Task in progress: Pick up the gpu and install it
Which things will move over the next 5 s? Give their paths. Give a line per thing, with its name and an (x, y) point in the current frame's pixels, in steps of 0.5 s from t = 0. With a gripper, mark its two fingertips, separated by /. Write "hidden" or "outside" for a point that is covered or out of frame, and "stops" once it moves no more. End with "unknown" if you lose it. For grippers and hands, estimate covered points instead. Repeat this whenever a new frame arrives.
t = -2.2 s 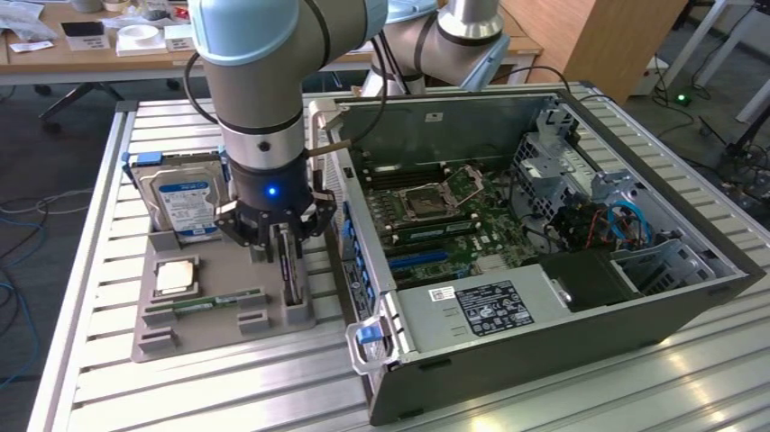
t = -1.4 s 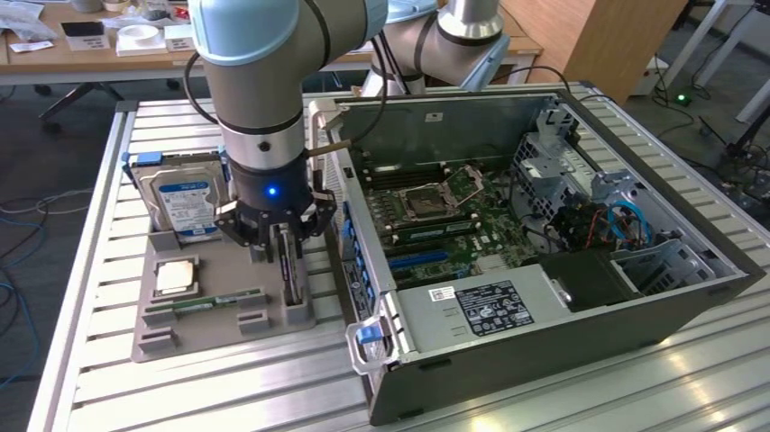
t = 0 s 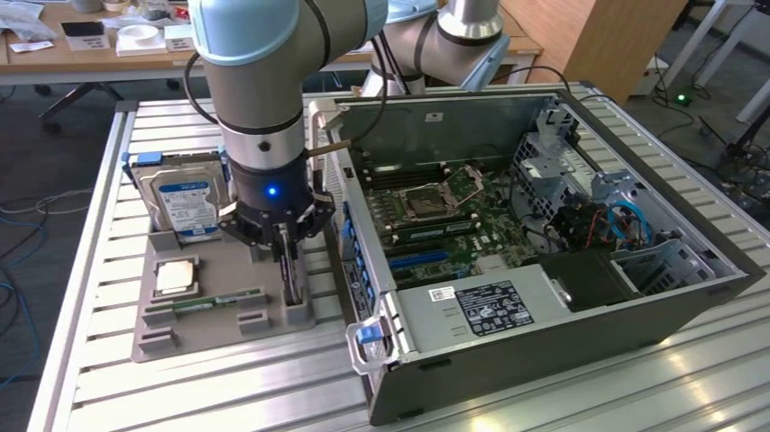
graphics card: (288, 259) (288, 259) (288, 259) (288, 259) (288, 259) (287, 257) (286, 254) (285, 250) (284, 245) (283, 237) (282, 229)
gripper: (292, 255)/(278, 257) (292, 255)/(278, 257) (291, 255)/(279, 257) (291, 255)/(279, 257) (291, 255)/(279, 256) (291, 252)/(278, 254) (290, 248)/(278, 250) (290, 244)/(277, 246) (290, 239)/(277, 241) (289, 231)/(275, 233) (288, 223)/(274, 224)

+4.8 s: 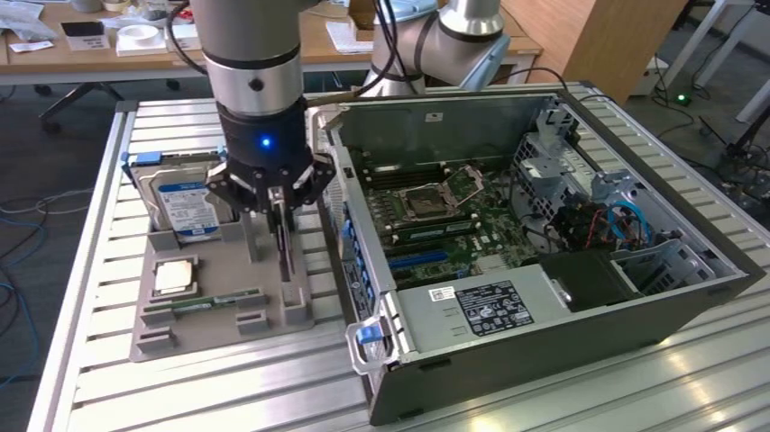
graphics card: (283, 233) (281, 223) (280, 213) (278, 201) (277, 190) (275, 178) (274, 166) (272, 150) (270, 136) (269, 128) (269, 128)
gripper: (288, 226)/(275, 228) (287, 217)/(273, 219) (286, 207)/(272, 209) (285, 197)/(270, 198) (284, 187)/(269, 188) (283, 175)/(267, 177) (282, 162)/(266, 163) (280, 148)/(264, 149) (279, 135)/(262, 137) (279, 129)/(261, 130) (279, 128)/(261, 130)

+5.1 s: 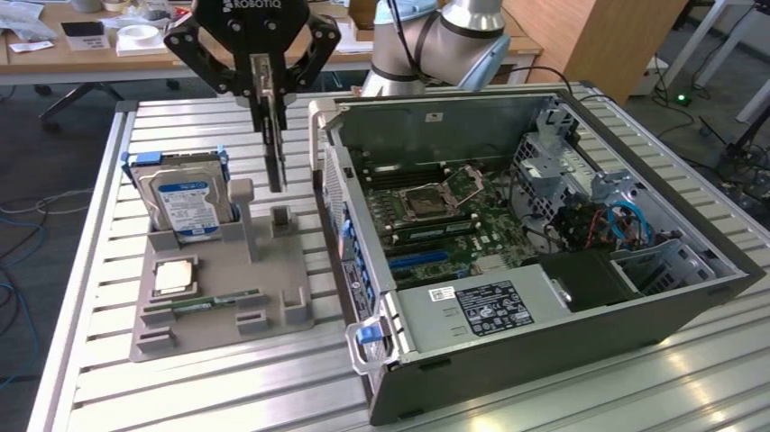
graphics card: (269, 128) (277, 128) (285, 127) (295, 124) (305, 122) (312, 121) (322, 119) (333, 117) (345, 116) (356, 114) (367, 112)
gripper: (279, 128)/(262, 129) (284, 128)/(267, 129) (292, 127)/(275, 128) (301, 124)/(285, 126) (310, 123)/(293, 124) (316, 121)/(300, 122) (324, 119)/(308, 120) (334, 117)/(319, 118) (346, 115)/(330, 116) (357, 112)/(342, 113) (368, 110)/(353, 111)

